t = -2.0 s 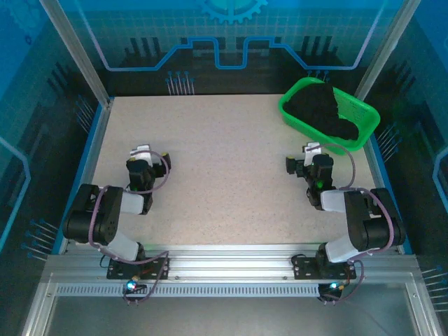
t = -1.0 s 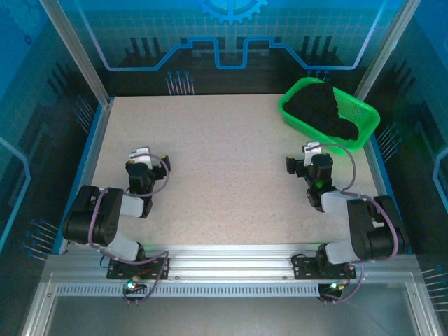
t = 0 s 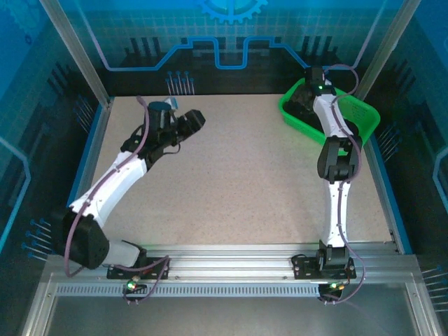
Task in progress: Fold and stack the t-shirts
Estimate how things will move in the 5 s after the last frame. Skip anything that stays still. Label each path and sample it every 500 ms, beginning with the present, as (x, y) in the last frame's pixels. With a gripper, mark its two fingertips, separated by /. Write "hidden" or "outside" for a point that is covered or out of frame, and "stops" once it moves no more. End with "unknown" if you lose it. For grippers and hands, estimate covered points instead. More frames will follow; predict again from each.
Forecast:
black t-shirt: (318, 111) (317, 113) (314, 96) (273, 91) (194, 156) (192, 166) (199, 154) (207, 141) (213, 116) (209, 94) (216, 134)
robot's left gripper: (189, 127)/(201, 118) (183, 141)/(189, 135) (192, 146)/(198, 142) (177, 139)/(185, 134) (141, 151)/(153, 142) (141, 186)/(150, 173) (156, 177)/(160, 170) (151, 144)/(151, 144) (136, 76)/(137, 76) (127, 18)/(127, 17) (140, 113)/(140, 113)
robot's right gripper: (298, 98)/(316, 110) (303, 112)/(304, 112) (308, 64)/(309, 65) (269, 47)/(270, 47) (182, 133)/(200, 126) (217, 184)/(231, 179) (217, 201)/(222, 199) (251, 150)/(251, 150) (280, 81)/(281, 81) (282, 44)/(282, 44) (288, 127)/(288, 127)

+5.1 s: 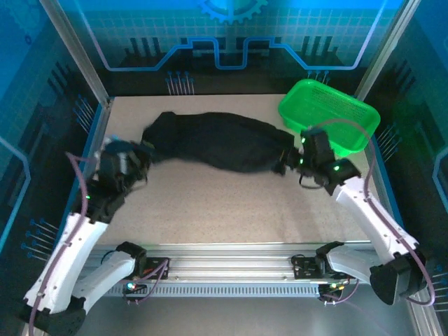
black t-shirt: (217, 142) (219, 167) (219, 167) (219, 167) (220, 167) (221, 167) (220, 162) stops
robot's left gripper: (150, 147)/(150, 146) (159, 187)/(166, 174) (160, 179)/(166, 168) (144, 199)/(151, 187) (151, 216)/(157, 208) (167, 220)/(167, 220) (181, 220)/(186, 214) (163, 209)/(169, 200) (158, 200)/(163, 193) (150, 176)/(155, 170) (143, 186)/(151, 178)
robot's right gripper: (285, 156)/(288, 157) (288, 178)/(300, 185) (272, 134)/(281, 137) (281, 122)/(288, 126) (247, 146)/(258, 149) (218, 167)/(228, 169) (227, 148)/(236, 151) (248, 155)/(260, 157) (269, 181)/(280, 185) (282, 181)/(293, 183) (284, 173)/(296, 175)

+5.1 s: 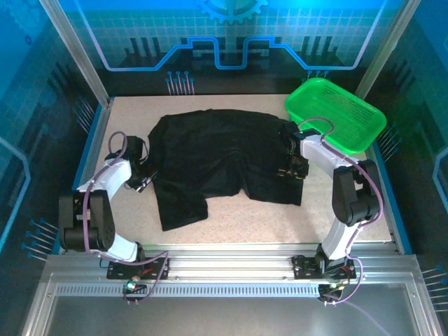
black t-shirt: (220, 160) (220, 160) (220, 160) (218, 160) (217, 159) (217, 159) (216, 156) (213, 150) (205, 126) (197, 139) (190, 94)
robot's left gripper: (145, 185)/(153, 178) (153, 184)/(156, 181) (147, 188)/(147, 188) (148, 190)/(148, 190) (144, 176)/(146, 173) (145, 190)/(154, 181) (155, 185)/(155, 185) (146, 152)/(146, 152) (112, 104)/(112, 104) (73, 60)/(73, 59) (106, 62)/(106, 62)
robot's right gripper: (284, 174)/(296, 176) (287, 181)/(299, 185) (296, 192)/(308, 199) (294, 202)/(299, 205) (289, 165)/(290, 165) (298, 184)/(298, 184) (298, 183)/(299, 183) (294, 145)/(294, 145) (305, 96)/(305, 96) (312, 67)/(312, 68) (277, 44)/(278, 44)

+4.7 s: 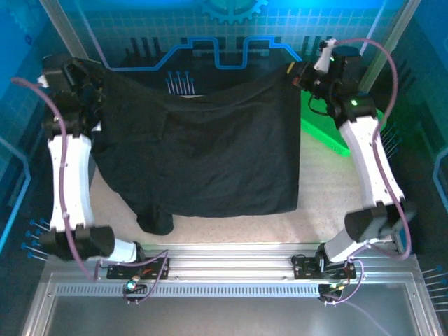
black t-shirt: (197, 150) (186, 56) (198, 126) (198, 152) (199, 156) (203, 155) (204, 155) (203, 155) (202, 156) (202, 156) (206, 155)
robot's left gripper: (95, 66)/(95, 65) (85, 25)/(85, 24) (117, 139)/(116, 133) (144, 189)/(149, 180) (148, 195)/(153, 187) (149, 192)/(158, 180) (149, 240)/(157, 227) (156, 240)/(158, 238) (154, 232)/(155, 232) (151, 232)/(151, 231) (148, 223)/(148, 223)
robot's right gripper: (291, 68)/(292, 68) (290, 22)/(290, 22) (299, 120)/(300, 121) (277, 163)/(288, 167) (262, 171)/(269, 173) (273, 164)/(284, 168) (277, 174)/(291, 180) (287, 180)/(300, 187) (292, 185)/(301, 191) (295, 189)/(295, 190) (296, 196)/(296, 196)

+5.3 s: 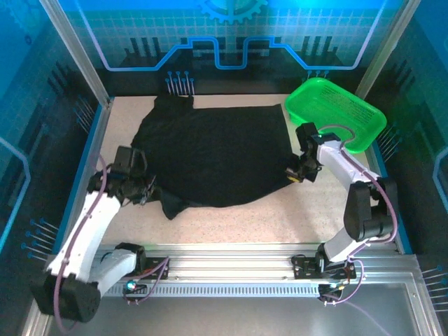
black t-shirt: (208, 155) (208, 146) (207, 144) (207, 144) (207, 144) (207, 144) (207, 144) (208, 145) (210, 161) (211, 172) (211, 172)
robot's left gripper: (152, 186)/(152, 186) (150, 150)/(150, 150) (146, 139)/(146, 139) (145, 141)/(145, 141) (144, 142)/(144, 142) (138, 146)/(146, 135) (146, 178)/(147, 176) (137, 177)/(137, 177) (136, 201)/(136, 200) (133, 197)/(139, 186) (165, 204)/(169, 191)
robot's right gripper: (292, 179)/(293, 179) (292, 165)/(292, 166) (289, 154)/(289, 155) (287, 151)/(287, 152) (287, 147)/(287, 147) (283, 143)/(293, 150) (281, 165)/(285, 166) (282, 168)/(287, 169) (289, 192)/(295, 194) (274, 183)/(288, 186) (237, 166)/(249, 170)

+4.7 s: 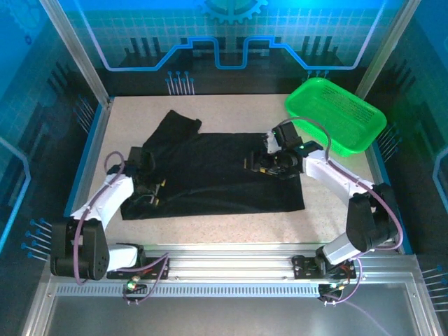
black t-shirt: (211, 172) (211, 172) (211, 172) (211, 172) (211, 172) (209, 174) (203, 176) (198, 177) stops
robot's left gripper: (156, 199)/(161, 186) (167, 202)/(169, 195) (178, 171)/(178, 171) (187, 170)/(193, 167) (167, 178)/(171, 174) (160, 199)/(161, 197) (147, 203)/(149, 199) (149, 147)/(155, 139) (154, 133)/(159, 125) (151, 127)/(156, 118) (150, 114)/(156, 106)
robot's right gripper: (247, 166)/(261, 170) (237, 166)/(249, 169) (241, 163)/(252, 167) (244, 162)/(256, 166) (260, 179)/(268, 182) (261, 197)/(270, 198) (249, 203)/(258, 203) (261, 148)/(271, 148) (274, 137)/(284, 138) (276, 139)/(278, 139) (276, 140)/(276, 140)

